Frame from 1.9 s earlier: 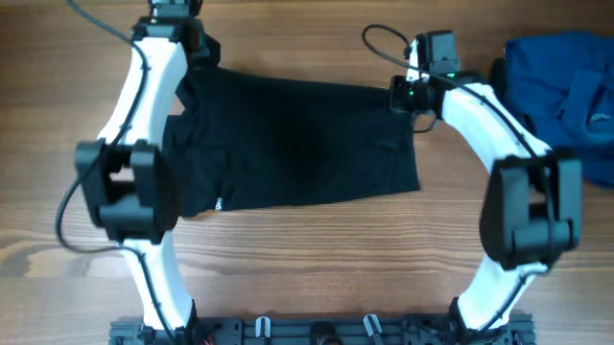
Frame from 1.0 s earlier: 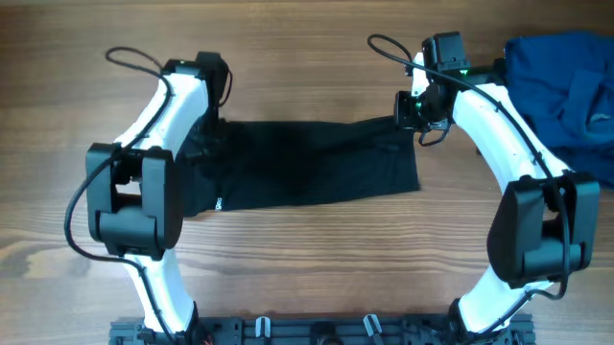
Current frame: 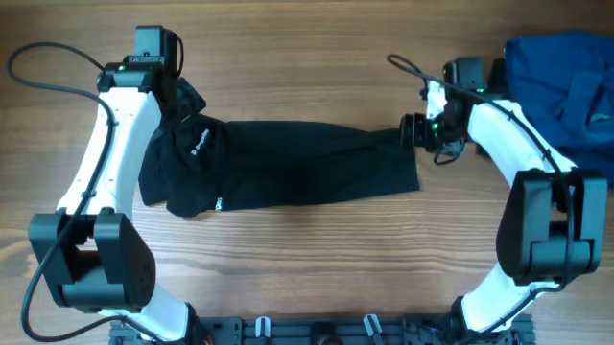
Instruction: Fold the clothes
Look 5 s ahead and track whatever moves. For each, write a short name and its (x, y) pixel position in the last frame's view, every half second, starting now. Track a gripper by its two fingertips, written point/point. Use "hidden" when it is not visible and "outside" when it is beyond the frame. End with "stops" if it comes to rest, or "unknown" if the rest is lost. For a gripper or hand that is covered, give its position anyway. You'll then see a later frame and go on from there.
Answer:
black shirt with white logo: (274, 164) (273, 164) (316, 162) (311, 160) (302, 160) (295, 160) (293, 160) (293, 160) (293, 160) (291, 160) (276, 157)
robot's left gripper: (147, 137)/(187, 109) (147, 137)/(187, 109) (147, 138)/(187, 110) (147, 139)/(187, 110) (147, 138)/(187, 110) (147, 137)/(187, 109) (147, 137)/(187, 109) (156, 145)/(197, 119) (188, 164)/(224, 150) (209, 159)/(217, 157) (196, 158)/(196, 158)
robot's right gripper: (397, 143)/(427, 147) (380, 154)/(404, 154) (438, 159)/(438, 160) (412, 145)/(413, 145) (330, 147)/(357, 148) (338, 158)/(358, 157) (318, 191)/(328, 187) (319, 138)/(341, 132) (345, 128)/(372, 124) stops

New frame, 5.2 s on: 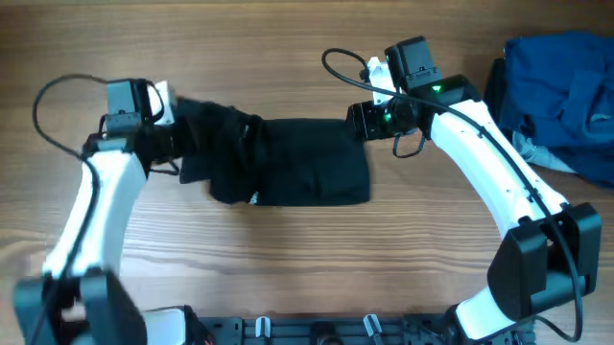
black shirt with white logo: (269, 155) (300, 154) (318, 156) (318, 158) (318, 158) (321, 158) (325, 157) (319, 158) (319, 158) (330, 148) (386, 100)
robot's left gripper: (196, 136)/(196, 136) (296, 125)/(297, 125) (345, 126)/(358, 131) (309, 87)/(351, 94) (189, 114)/(230, 93) (190, 126)/(229, 104) stops
robot's right gripper: (346, 130)/(375, 125) (380, 107)/(407, 109) (438, 81)/(468, 89) (432, 85)/(462, 93) (334, 131)/(357, 135) (316, 152)/(335, 155) (355, 189)/(355, 189) (367, 167)/(400, 177) (358, 125)/(385, 137) (349, 155)/(369, 162) (353, 163)/(354, 163)

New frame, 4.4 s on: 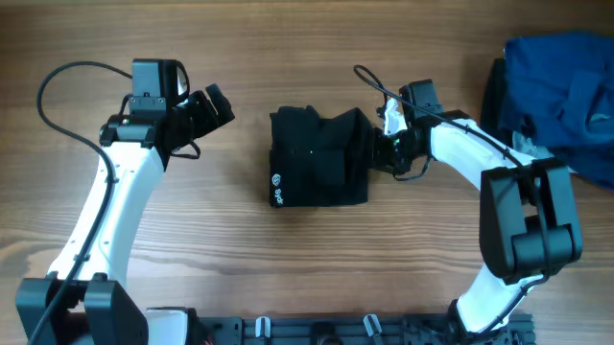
black shirt with white logo: (319, 158) (375, 110) (431, 62) (517, 21) (584, 22) (589, 30) (577, 25) (574, 41) (576, 61) (579, 71) (579, 71)
robot's left gripper: (188, 126)/(228, 104) (188, 126)/(228, 104) (188, 126)/(228, 104) (188, 125)/(228, 103) (188, 120)/(227, 98) (187, 116)/(227, 95) stops
robot's right gripper: (349, 157)/(370, 165) (351, 164)/(352, 164) (417, 42)/(417, 42) outside outside outside outside (609, 31)/(609, 32) (598, 87)/(598, 88) outside (508, 67)/(549, 71)

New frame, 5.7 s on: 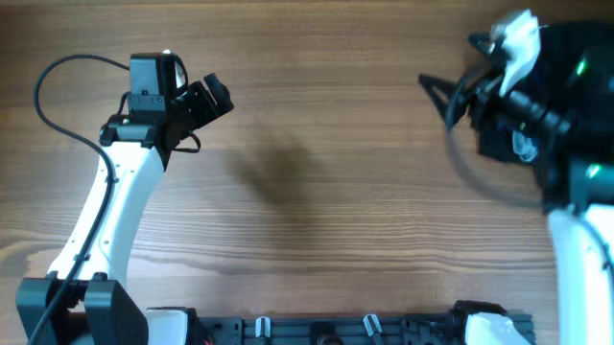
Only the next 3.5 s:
robot's left gripper: (187, 113)/(226, 91) (187, 113)/(226, 92) (187, 113)/(226, 92) (187, 113)/(226, 92) (181, 109)/(220, 87) (170, 148)/(213, 140) (170, 181)/(213, 178) (159, 185)/(203, 180)
robot's right gripper: (422, 80)/(467, 42) (413, 178)/(461, 157) (418, 188)/(468, 171) stops

